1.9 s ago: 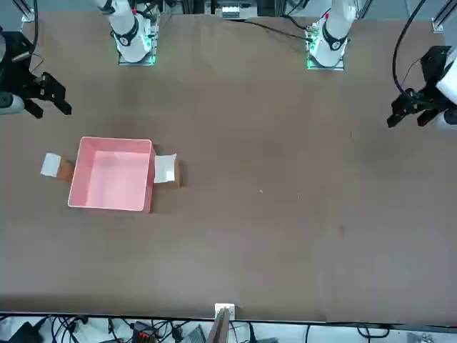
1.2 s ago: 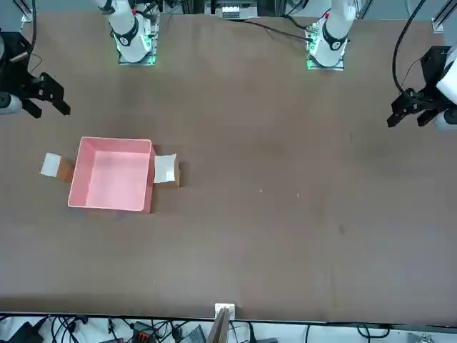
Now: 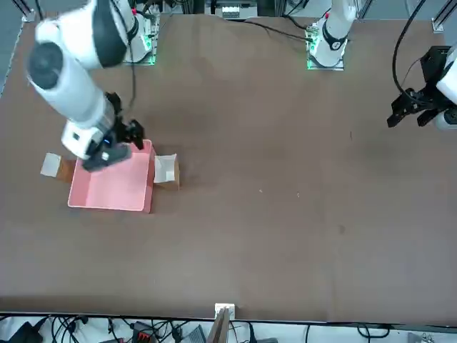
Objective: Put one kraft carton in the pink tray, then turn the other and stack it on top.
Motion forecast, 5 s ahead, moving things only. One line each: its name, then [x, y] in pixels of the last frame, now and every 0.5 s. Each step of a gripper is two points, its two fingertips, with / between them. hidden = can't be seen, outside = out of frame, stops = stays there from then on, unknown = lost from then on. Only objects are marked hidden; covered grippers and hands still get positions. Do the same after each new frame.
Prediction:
larger kraft carton with white top: [166, 171] [166, 171] hidden hidden hidden [169, 182] [151, 181] [111, 166] [106, 167] stops
left gripper: [141, 147]/[116, 151] [165, 154]/[141, 160] [175, 158]/[152, 166] [186, 161]/[163, 171] [184, 164]/[167, 171] [178, 169]/[172, 171] [160, 164]/[154, 167] [111, 149]/[106, 152] [106, 152]/[101, 155] [101, 155]/[96, 158] [102, 158]/[98, 160]

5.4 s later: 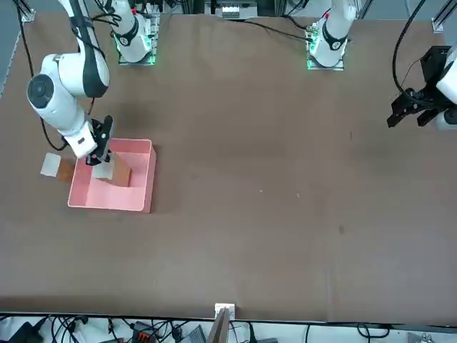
left gripper: [109, 159]/[104, 161] [111, 163]/[97, 167] [100, 151]/[86, 164] [85, 132]/[73, 159] [56, 127]/[37, 150] [46, 137]/[22, 149] [52, 150]/[29, 156] [60, 162]/[41, 164] [62, 166]/[47, 166] [64, 168]/[53, 167] [66, 169]/[56, 169]

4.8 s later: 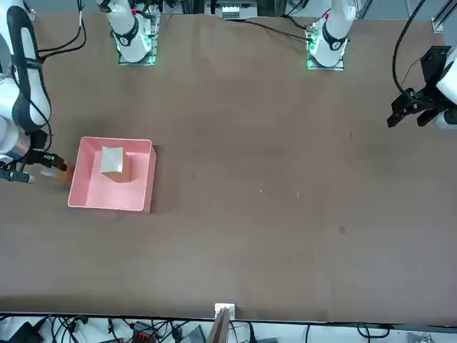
smaller kraft carton with white top: [57, 169] [57, 169] [57, 169] [51, 161] [45, 153] [42, 145] [55, 139] [77, 140] [88, 144] [99, 149] [102, 151]
left gripper: [66, 169]/[56, 168] [66, 169]/[57, 169] [67, 171]/[61, 171] [59, 160]/[53, 160] [51, 148]/[45, 149] [47, 137]/[41, 139] [61, 128]/[54, 132] [84, 127]/[78, 132] [94, 133]/[88, 136] [103, 139]/[98, 140] [107, 141]/[101, 143]

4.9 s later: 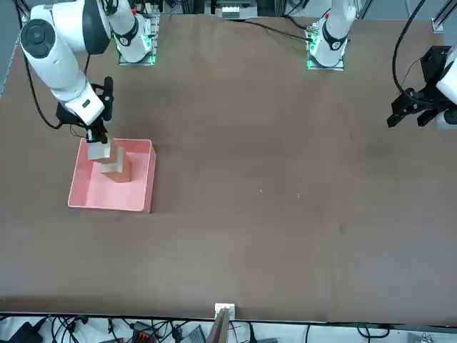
smaller kraft carton with white top: [102, 151] [104, 152] [108, 156] [116, 163] stops
left gripper: [106, 141]/[101, 142] [107, 143]/[102, 145] [108, 146]/[100, 147] [109, 151]/[96, 151] [94, 139]/[78, 150] [80, 128]/[60, 150] [71, 123]/[48, 145] [69, 124]/[40, 136] [69, 124]/[37, 126] [71, 119]/[43, 118] [65, 116]/[38, 113]

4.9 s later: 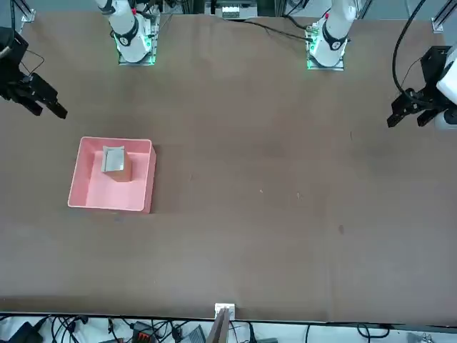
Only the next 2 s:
left gripper: [65, 117]/[39, 114] [65, 111]/[37, 108] [68, 102]/[39, 101] [71, 101]/[41, 103] [74, 100]/[44, 105]

